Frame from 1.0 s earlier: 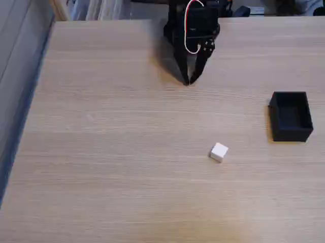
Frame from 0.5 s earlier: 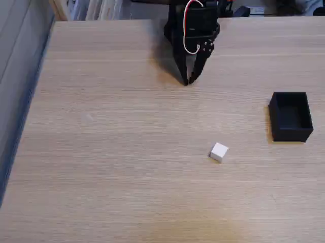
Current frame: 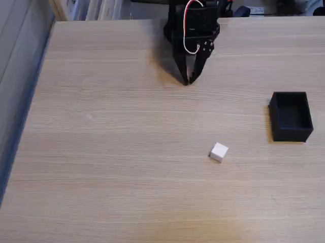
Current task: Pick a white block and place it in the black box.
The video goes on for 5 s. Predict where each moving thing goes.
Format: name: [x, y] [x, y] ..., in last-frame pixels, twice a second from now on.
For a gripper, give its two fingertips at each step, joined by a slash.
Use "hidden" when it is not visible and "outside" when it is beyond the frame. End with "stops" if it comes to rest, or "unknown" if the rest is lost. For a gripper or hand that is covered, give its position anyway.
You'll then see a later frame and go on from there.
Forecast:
gripper: [189, 82]/[189, 82] [189, 82]/[189, 82] [189, 82]/[189, 82] [189, 79]/[189, 79] [201, 77]/[204, 77] [208, 93]/[231, 94] [205, 122]/[232, 126] [207, 138]/[234, 143] [208, 149]/[236, 154] [209, 149]/[235, 155] [211, 150]/[226, 153]

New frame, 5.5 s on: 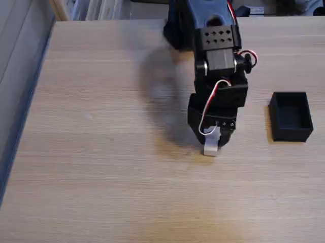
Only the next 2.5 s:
white block: [211, 147] [240, 100] [288, 76] [287, 90] [287, 103] [286, 111]
gripper: [206, 146]/[215, 147] [231, 103]/[241, 102] [279, 79]/[288, 75] [293, 88]/[305, 82] [284, 90]/[287, 89] [203, 95]/[203, 95]

